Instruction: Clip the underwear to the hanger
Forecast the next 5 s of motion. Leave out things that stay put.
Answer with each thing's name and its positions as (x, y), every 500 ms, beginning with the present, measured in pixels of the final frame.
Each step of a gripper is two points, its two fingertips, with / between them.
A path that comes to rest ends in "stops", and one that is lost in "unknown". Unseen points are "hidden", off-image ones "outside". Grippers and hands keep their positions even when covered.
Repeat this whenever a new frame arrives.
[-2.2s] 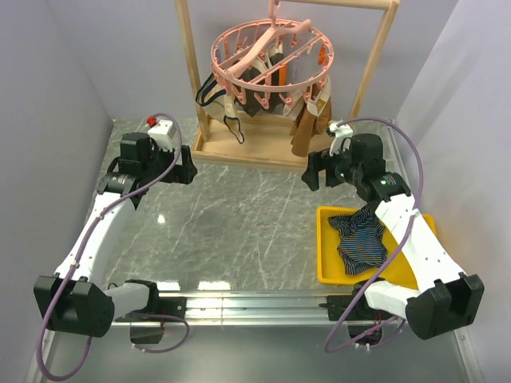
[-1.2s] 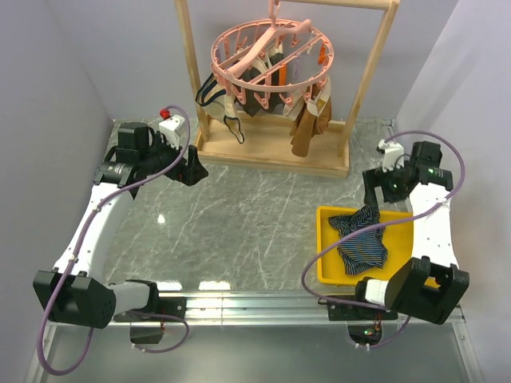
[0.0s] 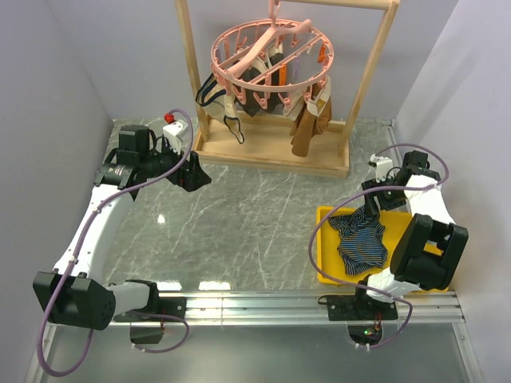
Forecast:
navy striped underwear: (360, 239) (359, 235) (348, 201) (299, 187) (244, 211) (238, 255) (240, 264) (240, 263) (233, 248) (231, 246) (240, 264)
robot's left gripper: (193, 166)/(211, 179) (192, 166)/(211, 179) (195, 167)/(212, 180) (178, 160)/(192, 166) (174, 159)/(188, 163) (169, 166)/(183, 169) (193, 203)/(204, 215) (173, 185)/(186, 192) (169, 175)/(183, 183) (170, 175)/(183, 183) (209, 192)/(218, 206)
robot's right gripper: (365, 212)/(381, 207) (366, 210)/(366, 210) (350, 176)/(350, 176) (307, 155)/(307, 155) (245, 185)/(245, 185) (248, 280)/(247, 273) (252, 240)/(255, 229) (224, 257)/(230, 247) (229, 205)/(229, 205) (269, 273)/(269, 268) (279, 247)/(284, 240)

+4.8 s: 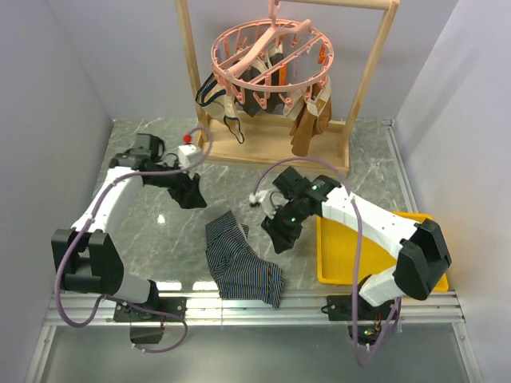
navy striped underwear: (240, 264) (240, 264) (238, 259) (233, 246) (229, 237) (230, 229) (233, 192) (235, 195) (235, 212) (236, 218) (236, 218)
robot's left gripper: (196, 190)/(207, 204) (222, 205)/(230, 216) (229, 213)/(231, 216) (199, 196)/(199, 196) (199, 200)/(199, 200) (198, 189)/(198, 189) (182, 165)/(182, 165) (181, 190)/(181, 190) (186, 184)/(197, 191) (177, 209)/(191, 217) (173, 229)/(189, 237)
robot's right gripper: (276, 252)/(279, 244) (280, 253)/(288, 248) (279, 255)/(287, 252) (276, 242)/(283, 240) (259, 219)/(269, 219) (257, 221)/(257, 221) (277, 175)/(277, 175) (279, 206)/(279, 206) (275, 204)/(286, 198) (269, 232)/(274, 226) (278, 233)/(286, 223)

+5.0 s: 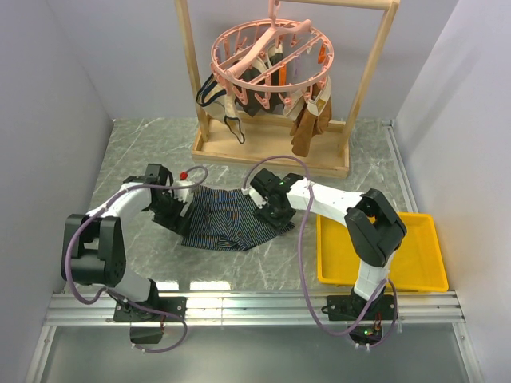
navy striped underwear: (236, 218) (236, 218) (230, 204) (235, 184) (232, 231) (237, 191) (237, 197) (236, 220) (236, 226) (241, 223) (244, 222)
robot's left gripper: (173, 229)/(189, 236) (182, 237)/(190, 242) (181, 231)/(181, 231) (172, 157)/(172, 157) (172, 225)/(172, 225) (177, 170)/(177, 170) (180, 188)/(180, 188) (171, 218)/(180, 225) (181, 191)/(192, 196) (195, 191)/(200, 192) (193, 187)/(203, 189)
robot's right gripper: (277, 233)/(285, 224) (289, 232)/(296, 225) (289, 228)/(289, 228) (289, 160)/(289, 160) (290, 241)/(290, 241) (286, 177)/(286, 177) (290, 204)/(290, 204) (287, 249)/(294, 241) (275, 211)/(283, 207) (283, 204)/(283, 204) (277, 200)/(294, 196)

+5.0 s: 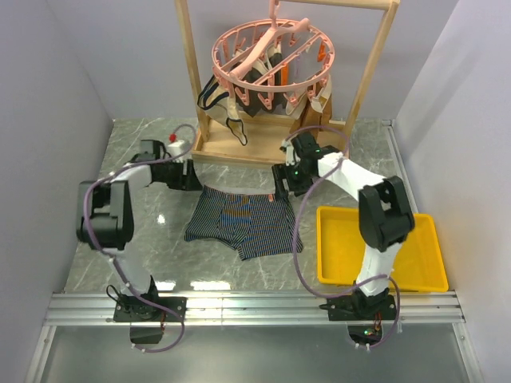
robot's left gripper: (191, 186)/(202, 187) (169, 151)/(186, 165) (203, 136)/(219, 153) (218, 100)/(232, 108) (226, 93)/(237, 96) (233, 88)/(238, 89) (237, 86)/(237, 86) (238, 87)/(238, 87) (239, 88)/(239, 88) (228, 95)/(236, 98) (235, 92)/(244, 96)
robot's right gripper: (277, 198)/(295, 195) (293, 201)/(311, 191) (302, 150)/(325, 138) (267, 153)/(283, 143) (248, 136)/(265, 125) (240, 121)/(253, 112) (241, 112)/(253, 104) (239, 101)/(247, 94) (239, 101)/(243, 97) stops

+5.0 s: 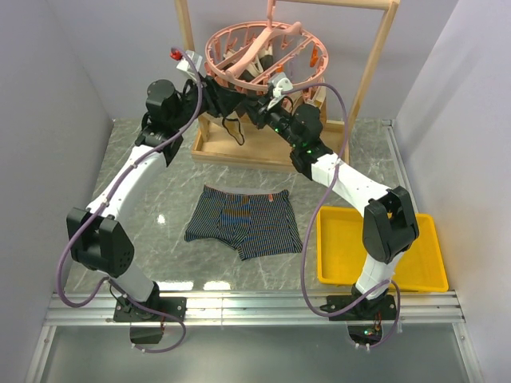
robot's right gripper: (239, 100)/(241, 98) (242, 101)/(244, 99) (243, 100)/(245, 98) (239, 102)/(241, 100) (237, 102)/(239, 100) (236, 101)/(239, 99) (237, 101)/(239, 99) (229, 139)/(239, 128) (213, 184)/(223, 172) (215, 193)/(230, 180) (215, 200)/(229, 187)

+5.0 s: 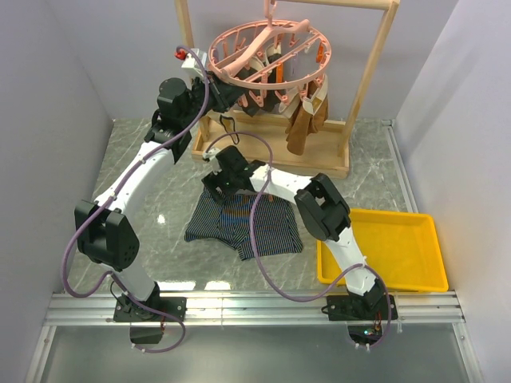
navy striped underwear: (244, 222) (244, 222) (244, 222) (245, 222) (248, 224) (255, 228) (255, 206) (258, 187) (257, 170) (258, 169) (263, 159)
robot's right gripper: (215, 200)/(228, 188) (218, 206)/(232, 193) (214, 198)/(229, 184) (217, 199)/(227, 190) (222, 197)/(224, 195) (236, 201)/(236, 201) (244, 167)/(244, 167) (247, 152)/(247, 152) (248, 135)/(248, 135) (253, 130)/(253, 130) (253, 123)/(253, 123)

